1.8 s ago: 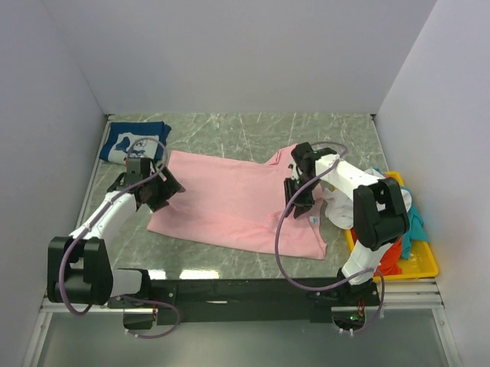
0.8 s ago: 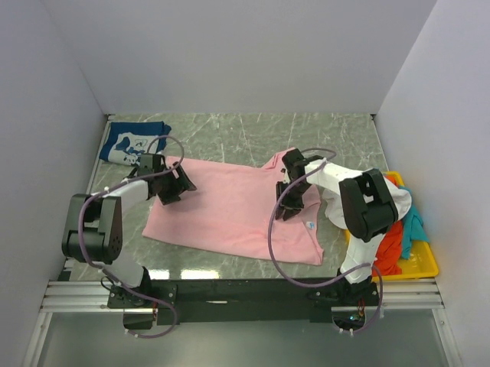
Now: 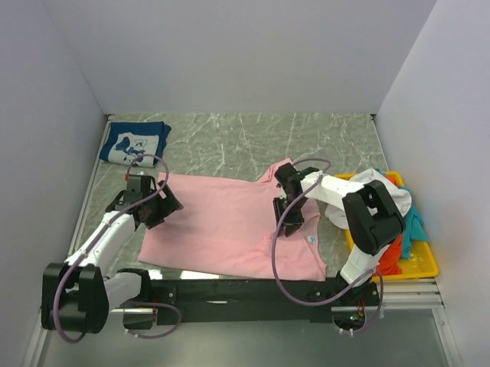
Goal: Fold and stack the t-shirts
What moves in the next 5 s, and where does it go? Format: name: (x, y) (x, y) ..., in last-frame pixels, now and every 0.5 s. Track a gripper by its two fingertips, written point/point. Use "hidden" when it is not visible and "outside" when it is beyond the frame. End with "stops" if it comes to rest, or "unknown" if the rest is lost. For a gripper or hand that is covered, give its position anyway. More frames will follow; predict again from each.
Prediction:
pink t-shirt: (235, 227) (235, 227) (235, 227) (235, 227) (235, 227) (235, 227) (235, 227) (235, 227) (235, 227) (235, 227) (241, 204)
robot's left gripper: (164, 219)/(181, 206) (159, 193)/(178, 180) (155, 181)/(174, 168) (155, 183)/(174, 170) (155, 183)/(174, 170) (153, 181)/(172, 170) (156, 174)/(167, 169) (158, 175)/(163, 172) (159, 174)/(162, 173) (163, 173)/(163, 173) (170, 150)/(170, 150)
robot's right gripper: (278, 235)/(285, 235) (283, 183)/(291, 184) (286, 166)/(293, 167) (287, 161)/(294, 162) (286, 159)/(291, 160) (288, 160)/(288, 160) (295, 162)/(295, 162) (297, 163)/(297, 163) (297, 164)/(297, 164) (298, 159)/(298, 159) (302, 135)/(302, 135)

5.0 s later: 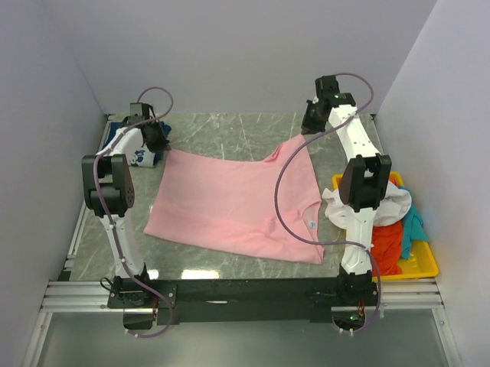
pink t-shirt: (241, 203) (241, 200) (239, 206) (239, 206) (239, 206) (239, 206) (239, 206) (239, 207) (238, 210) (238, 213) (237, 214)
robot's left gripper: (170, 148)/(170, 148) (172, 155)/(172, 155) (163, 160)/(163, 160) (163, 166)/(163, 166) (164, 165)/(164, 165) (165, 165)/(165, 165) (165, 166)/(165, 166) (165, 167)/(165, 167) (160, 170)/(160, 170) (157, 177)/(157, 177) (155, 179)/(155, 179)
robot's right gripper: (303, 133)/(303, 133) (308, 151)/(308, 151) (316, 178)/(316, 178) (313, 193)/(313, 193) (301, 197)/(303, 197) (300, 196)/(304, 197) (301, 195)/(301, 195) (302, 186)/(302, 186) (306, 189)/(306, 189) (307, 207)/(307, 207) (304, 225)/(304, 225)

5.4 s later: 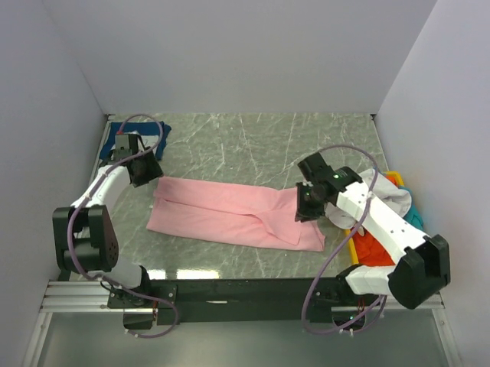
robot's left gripper: (149, 181)/(162, 174) (173, 182)/(185, 175) (179, 186)/(191, 178) (179, 190)/(191, 182) (179, 190)/(191, 182) (179, 190)/(191, 182) (179, 192)/(191, 184) (179, 194)/(191, 186) stops
robot's right gripper: (296, 219)/(300, 220) (257, 230)/(259, 229) (263, 228)/(265, 227) (269, 215)/(271, 214) (269, 209)/(273, 208) stops

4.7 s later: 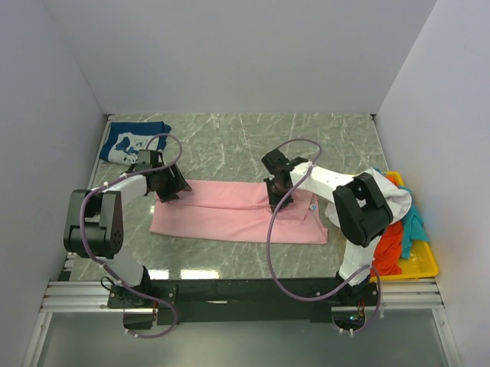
robot's right gripper: (273, 211)/(275, 210) (270, 205)/(272, 205) (270, 209)/(273, 209) (268, 212)/(272, 212) (271, 211)/(271, 211) (272, 210)/(272, 210) (268, 219)/(268, 219) (265, 224)/(267, 223) (272, 205)/(275, 205) (283, 214)/(285, 214) (279, 227)/(281, 227)

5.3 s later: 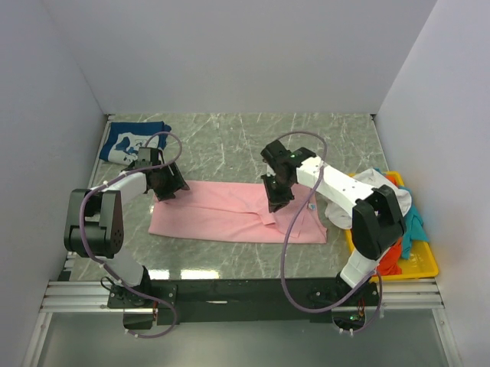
robot's left gripper: (175, 196)/(189, 188) (175, 196)/(189, 188) (175, 196)/(189, 188) (175, 196)/(189, 188) (175, 198)/(189, 189) (174, 192)/(188, 184) (175, 190)/(189, 182) (174, 191)/(188, 183) (173, 191)/(187, 182) (165, 193)/(178, 183) (163, 194)/(177, 184)
robot's right gripper: (270, 212)/(272, 211) (262, 223)/(266, 222) (263, 223)/(268, 222) (266, 224)/(266, 224) (258, 227)/(258, 227) (265, 206)/(269, 205) (305, 182)/(310, 183) (310, 187)/(315, 187) (308, 189)/(309, 189) (312, 189)/(312, 189) (311, 177)/(311, 177)

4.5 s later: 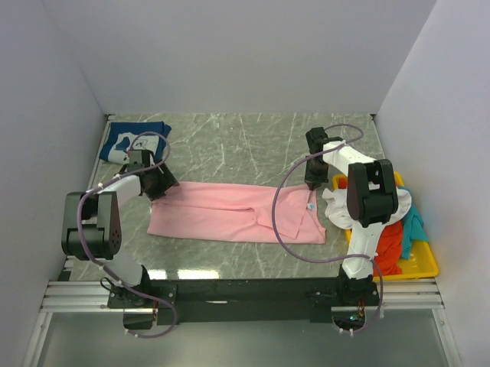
pink t-shirt: (237, 213) (242, 209) (245, 201) (245, 201) (245, 202) (245, 201) (243, 192) stops
robot's left gripper: (164, 194)/(178, 184) (163, 194)/(177, 183) (160, 182)/(175, 173) (180, 195)/(194, 188) (179, 207)/(193, 200) (177, 211)/(191, 204) (176, 217)/(191, 209) (179, 218)/(193, 210) (182, 214)/(195, 206) (185, 221)/(199, 212) (201, 228)/(214, 220)
robot's right gripper: (312, 189)/(312, 189) (311, 175)/(311, 175) (303, 156)/(307, 157) (297, 161)/(302, 162) (280, 197)/(288, 198) (281, 200)/(288, 201) (277, 178)/(284, 179) (274, 168)/(281, 169) (276, 152)/(284, 153) (275, 169)/(283, 170) (274, 168)/(281, 170)

